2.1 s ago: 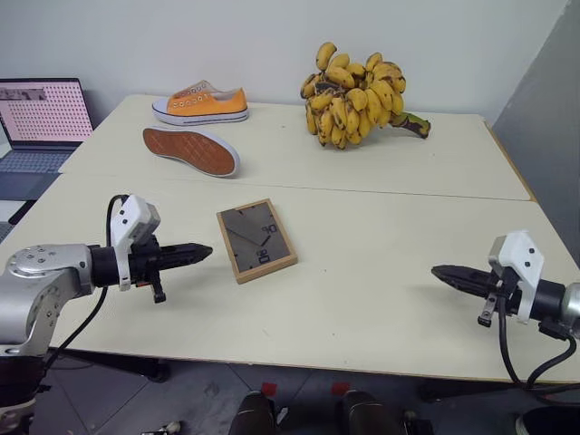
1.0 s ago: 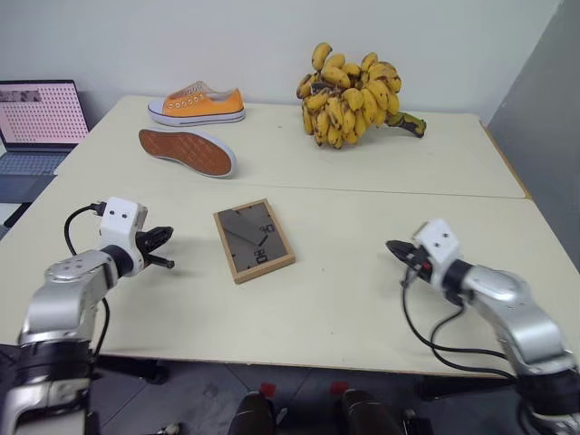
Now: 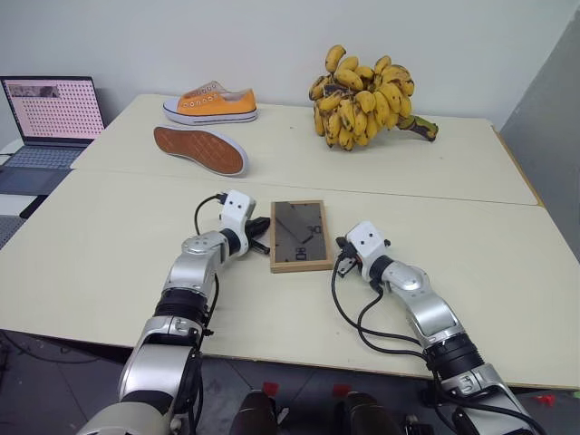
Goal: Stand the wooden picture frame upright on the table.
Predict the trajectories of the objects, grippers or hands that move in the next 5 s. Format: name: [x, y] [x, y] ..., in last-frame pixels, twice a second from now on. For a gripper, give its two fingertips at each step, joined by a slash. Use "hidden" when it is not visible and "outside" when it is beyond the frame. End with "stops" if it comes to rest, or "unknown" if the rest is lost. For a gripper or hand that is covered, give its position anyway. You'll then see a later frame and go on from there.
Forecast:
wooden picture frame: [300, 236] [324, 239] [315, 238] [315, 238] [313, 237] [310, 235] [315, 230] [321, 218] [330, 182] [350, 171] [346, 168]
left gripper: [271, 221]/[268, 219] [295, 234]/[293, 231] [272, 248]/[268, 247] [294, 244]/[288, 247] [300, 243]/[294, 246] [305, 242]/[298, 246] [307, 240]/[301, 243] [308, 233]/[304, 235] [313, 206]/[308, 208] [330, 198]/[324, 200] [328, 193]/[323, 194]
right gripper: [336, 240]/[340, 238] [362, 247]/[366, 245] [389, 253]/[393, 252] [373, 255]/[377, 253] [353, 249]/[357, 247] [339, 245]/[343, 243] [343, 244]/[347, 242] [363, 232]/[368, 229] [413, 178]/[428, 169] [342, 149]/[363, 136] [343, 152]/[367, 141]

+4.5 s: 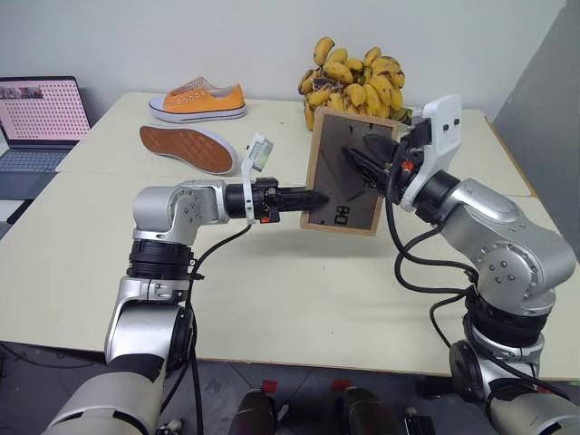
wooden picture frame: [350, 171] [346, 168] [343, 164] [344, 162] [340, 179] [340, 202] [340, 217] [336, 218] [333, 219] [307, 203] [290, 205]
left gripper: [330, 198]/[324, 200] [328, 193]/[323, 194] [326, 187]/[322, 188] [328, 183]/[324, 185] [320, 198]/[315, 199] [318, 218]/[313, 219] [317, 229]/[312, 230] [319, 228]/[312, 231] [320, 227]/[313, 231] [225, 267]/[213, 248] [213, 285]/[195, 266]
right gripper: [342, 149]/[363, 136] [343, 152]/[367, 141] [345, 155]/[370, 147] [371, 172]/[405, 153] [385, 191]/[406, 187] [378, 183]/[384, 204] [372, 182]/[370, 211] [373, 184]/[370, 204] [373, 187]/[370, 198] [345, 194]/[343, 207] [299, 248]/[307, 236]

